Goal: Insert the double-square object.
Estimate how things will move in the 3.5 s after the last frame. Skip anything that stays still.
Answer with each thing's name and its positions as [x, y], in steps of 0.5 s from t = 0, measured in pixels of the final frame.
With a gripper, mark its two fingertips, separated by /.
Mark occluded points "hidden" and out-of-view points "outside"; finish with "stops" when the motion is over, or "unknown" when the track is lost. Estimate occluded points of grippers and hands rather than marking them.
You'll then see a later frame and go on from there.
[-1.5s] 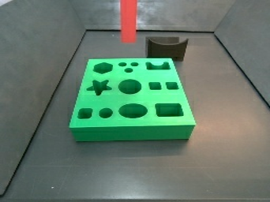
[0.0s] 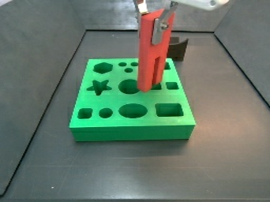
red double-square peg: [154, 50] [158, 51] [162, 51] [167, 50] [170, 51] [169, 56] [169, 62] [169, 66]
robot gripper: [156, 43]/[141, 37] [154, 43]/[145, 36] [154, 43]/[150, 35] [158, 41]/[156, 33] [161, 43]/[159, 35] [161, 48]/[159, 40] [161, 54]/[159, 45] [161, 58]/[159, 49]

